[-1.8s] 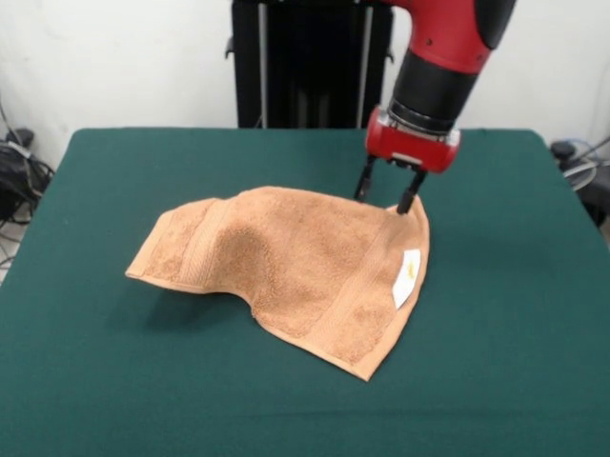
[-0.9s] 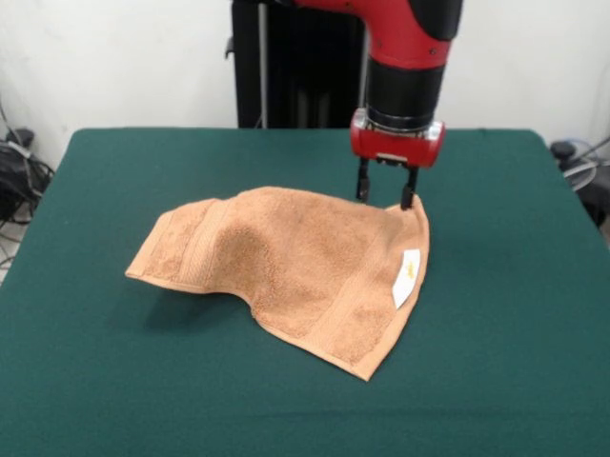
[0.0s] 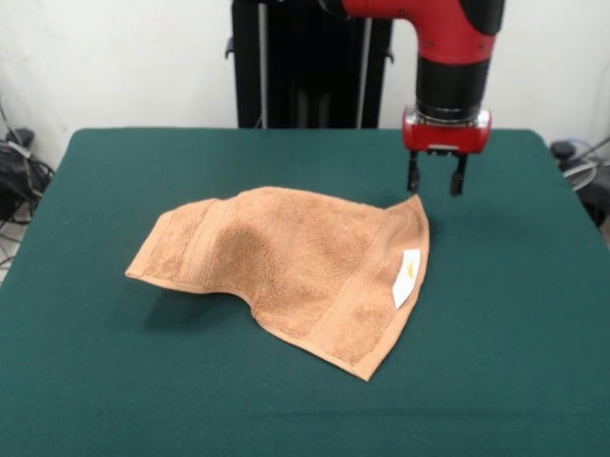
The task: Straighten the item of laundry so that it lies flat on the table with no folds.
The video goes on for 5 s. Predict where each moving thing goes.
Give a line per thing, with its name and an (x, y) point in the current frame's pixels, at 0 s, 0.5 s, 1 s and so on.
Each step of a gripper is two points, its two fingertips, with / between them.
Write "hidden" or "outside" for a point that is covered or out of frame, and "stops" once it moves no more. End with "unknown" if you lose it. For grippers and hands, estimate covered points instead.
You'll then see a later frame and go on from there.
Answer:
gripper: (452, 193)/(421, 192) (442, 202)/(412, 200) (439, 204)/(410, 203) (440, 204)/(410, 203) (440, 204)/(411, 203) (448, 202)/(418, 201) (453, 202)/(422, 201) (437, 210)/(405, 209) (430, 218)/(399, 216) (446, 218)/(415, 217) (443, 227)/(412, 226)

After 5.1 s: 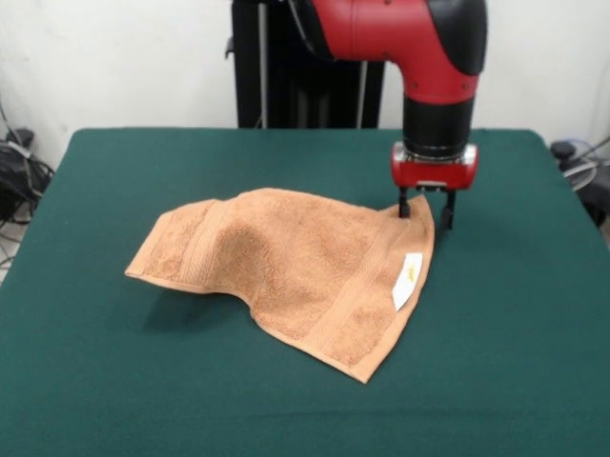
orange towel: (298, 268) (298, 268) (298, 268) (299, 268) (312, 260) (338, 246) (334, 246) (331, 254) (330, 260) stops
gripper: (442, 229)/(411, 228) (443, 229)/(411, 228) (422, 228)/(421, 228) (425, 226)/(424, 226) (453, 198)/(453, 198) (482, 169)/(482, 169) (472, 161)/(471, 161) (473, 163)/(449, 161) (481, 163)/(446, 160) (468, 173)/(434, 170) (392, 183)/(358, 178)

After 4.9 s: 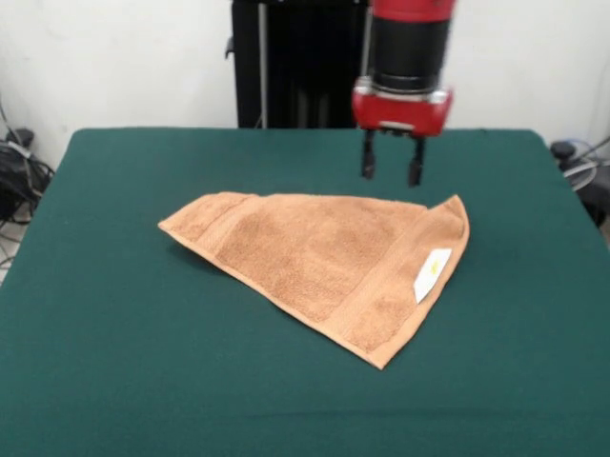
gripper: (406, 183)/(372, 178) (349, 159)/(315, 153) (341, 133)/(307, 128) (336, 144)/(304, 140) (339, 143)/(305, 140) (326, 124)/(292, 121) (272, 134)/(238, 130) (236, 169)/(202, 164) (242, 186)/(210, 182) (252, 192)/(221, 188) (253, 195)/(222, 192)

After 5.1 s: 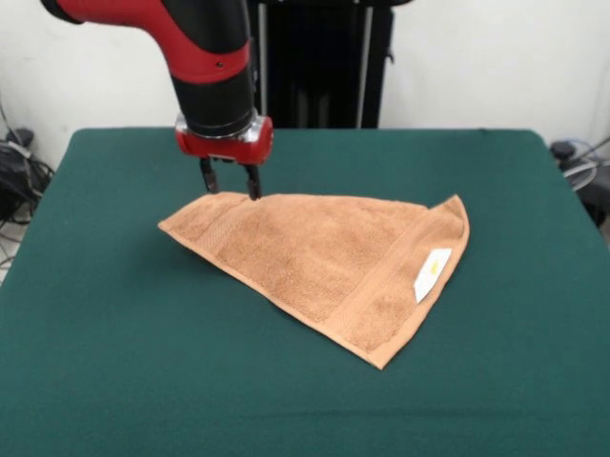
gripper: (252, 196)/(221, 193) (248, 196)/(217, 192) (237, 193)/(205, 189) (218, 207)/(184, 201) (220, 222)/(187, 217) (227, 224)/(194, 220) (235, 233)/(201, 229) (244, 251)/(212, 247) (247, 253)/(215, 250) (247, 255)/(215, 252) (264, 260)/(231, 257)

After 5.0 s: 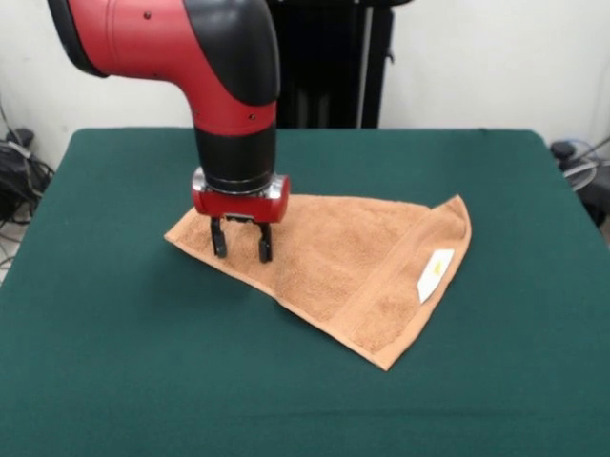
gripper: (260, 258)/(227, 255) (272, 264)/(238, 261) (274, 266)/(240, 264) (274, 269)/(241, 267) (275, 270)/(241, 268) (260, 273)/(260, 273) (260, 274)/(260, 274) (273, 274)/(240, 272) (272, 273)/(239, 271) (269, 278)/(235, 276) (268, 279)/(235, 277)

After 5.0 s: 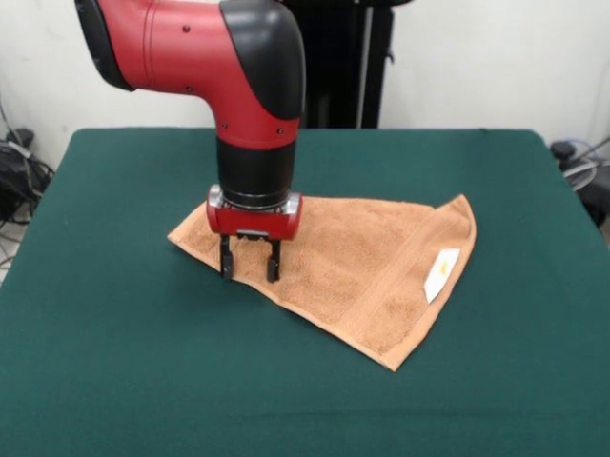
orange towel: (335, 263) (331, 266) (331, 266) (332, 264) (333, 263) (336, 272) (333, 288) (333, 291) (330, 302) (322, 328) (322, 339)
gripper: (268, 279)/(235, 277) (260, 283)/(251, 283) (255, 283)/(255, 283) (254, 274)/(254, 274) (256, 271)/(256, 271) (260, 288)/(260, 288) (270, 310)/(270, 310) (282, 313)/(282, 313) (285, 306)/(285, 306) (280, 305)/(280, 305) (287, 311)/(287, 311)

